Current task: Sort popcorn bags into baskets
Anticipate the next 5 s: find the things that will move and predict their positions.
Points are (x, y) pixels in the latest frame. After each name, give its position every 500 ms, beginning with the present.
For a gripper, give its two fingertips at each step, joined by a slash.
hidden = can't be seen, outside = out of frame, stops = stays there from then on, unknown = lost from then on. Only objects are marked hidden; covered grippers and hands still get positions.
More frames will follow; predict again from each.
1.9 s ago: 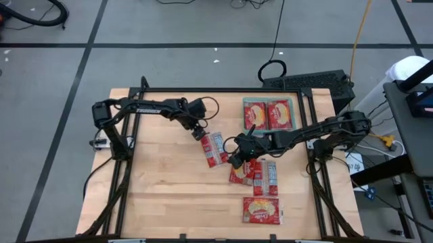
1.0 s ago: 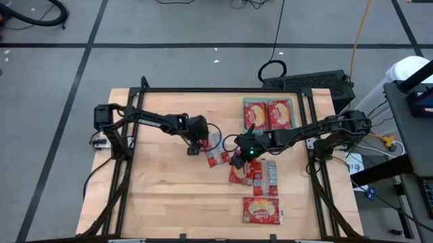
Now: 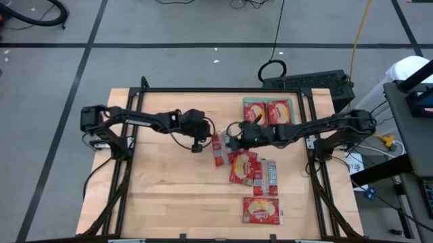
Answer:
red popcorn bag: (223, 149) (225, 153) (225, 155) (227, 141) (239, 126) (243, 113) (244, 105) (237, 105) (234, 95) (232, 89) (233, 88)
robot's left gripper: (212, 136)/(212, 136) (215, 139)/(215, 139) (217, 139)/(217, 139) (220, 125)/(221, 127) (218, 114)/(220, 115) (225, 102)/(227, 101) (223, 108)/(228, 105) (235, 111)/(240, 107) (237, 103)/(237, 103) (227, 85)/(227, 85) (229, 93)/(229, 94)
robot's right gripper: (225, 145)/(229, 144) (231, 137)/(236, 133) (231, 144)/(234, 141) (231, 134)/(231, 134) (246, 122)/(246, 122) (251, 113)/(251, 112) (247, 112)/(247, 112) (242, 116)/(242, 116) (243, 117)/(244, 114) (244, 120)/(247, 117) (242, 96)/(244, 99)

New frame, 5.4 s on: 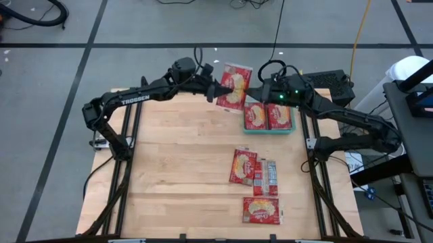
red popcorn bag: (234, 87) (242, 91) (250, 94) (256, 98) (255, 103) (255, 107) (255, 111) (256, 112) stops
robot's left gripper: (232, 90)/(232, 90) (234, 90)/(235, 90) (227, 91)/(230, 93) (220, 97)/(226, 100) (221, 100)/(226, 102) (223, 102)/(227, 104) (223, 102)/(227, 105) (223, 101)/(226, 105) (222, 102)/(226, 105) (218, 101)/(222, 104) (217, 100)/(221, 103)
robot's right gripper: (244, 90)/(246, 92) (243, 91)/(244, 91) (251, 92)/(251, 92) (264, 103)/(264, 103) (263, 108)/(263, 108) (260, 112)/(261, 112) (261, 112)/(261, 112) (261, 113)/(265, 114) (265, 111)/(269, 111) (261, 113)/(261, 113) (261, 108)/(261, 108)

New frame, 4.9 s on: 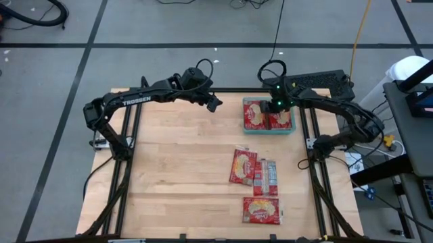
red popcorn bag: (243, 167) (243, 167) (243, 167) (243, 167) (243, 167) (239, 164) (237, 153) (247, 116) (250, 85) (247, 53) (238, 41)
robot's left gripper: (217, 99)/(222, 103) (213, 115)/(217, 119) (204, 139)/(207, 144) (204, 149)/(206, 154) (204, 150)/(207, 156) (205, 145)/(208, 150) (213, 134)/(217, 139) (211, 102)/(217, 111) (220, 82)/(224, 90) (230, 74)/(231, 79) (233, 69)/(229, 69)
robot's right gripper: (261, 111)/(261, 111) (259, 113)/(259, 113) (260, 144)/(262, 144) (252, 150)/(259, 149) (250, 157)/(256, 156) (247, 156)/(247, 156) (242, 142)/(242, 142) (250, 115)/(250, 115) (258, 72)/(258, 72) (258, 33)/(258, 33) (248, 23)/(248, 23)

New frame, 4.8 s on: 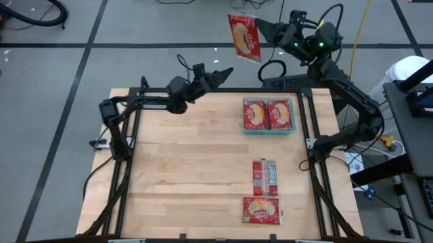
red popcorn bag: (245, 37) (229, 46) (224, 50) (228, 69) (226, 93) (216, 122) (216, 128) (232, 119) (252, 107) (277, 98) (284, 104)
robot's left gripper: (233, 68)/(230, 70) (230, 65)/(225, 66) (223, 60)/(221, 61) (221, 71)/(221, 71) (212, 96)/(212, 97) (205, 122)/(205, 122) (206, 124)/(206, 125) (207, 123)/(208, 124) (199, 121)/(204, 128) (200, 123)/(205, 127) (201, 124)/(205, 129)
robot's right gripper: (257, 20)/(257, 20) (237, 28)/(237, 28) (234, 30)/(234, 30) (249, 54)/(250, 55) (260, 86)/(264, 86) (232, 107)/(235, 103) (228, 123)/(229, 118) (230, 126)/(230, 126) (256, 116)/(256, 116) (285, 110)/(285, 110) (287, 116)/(288, 116)

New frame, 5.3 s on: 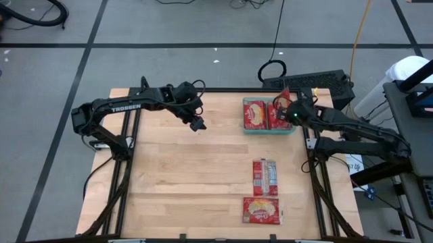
red popcorn bag: (283, 106) (282, 109) (279, 114) stops
robot's left gripper: (201, 124)/(205, 128) (206, 120)/(210, 124) (206, 120)/(210, 124) (206, 118)/(210, 122) (205, 117)/(210, 121) (205, 117)/(210, 121) (200, 118)/(204, 123) (197, 122)/(201, 128) (199, 131)/(202, 137) stops
robot's right gripper: (286, 115)/(286, 115) (286, 115)/(286, 116) (286, 116)/(291, 117) (274, 112)/(277, 113) (274, 120)/(274, 120) (281, 118)/(281, 118) (269, 128)/(269, 128) (273, 169)/(274, 169) (272, 187)/(280, 187) (267, 196)/(278, 194) (268, 193)/(270, 193)

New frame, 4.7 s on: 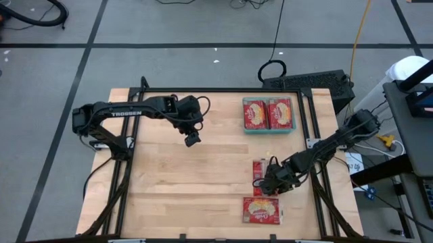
red popcorn bag: (265, 178) (255, 172) (243, 158) (237, 144) (244, 146) (241, 138) (224, 120) (221, 114) (222, 114) (225, 116) (227, 119)
robot's left gripper: (197, 134)/(200, 141) (199, 131)/(202, 138) (216, 137)/(216, 146) (229, 134)/(229, 148) (233, 138)/(233, 146) (231, 134)/(231, 134) (216, 120)/(216, 120) (212, 113)/(212, 113) (213, 111)/(213, 111) (211, 111)/(211, 111) (209, 99)/(209, 102)
robot's right gripper: (268, 195)/(277, 193) (263, 190)/(264, 190) (248, 165)/(248, 165) (241, 148)/(241, 148) (240, 139)/(240, 139) (241, 136)/(241, 136) (248, 115)/(248, 116) (244, 96)/(244, 96) (233, 102)/(231, 95) (225, 112)/(223, 108) (228, 116)/(228, 115)

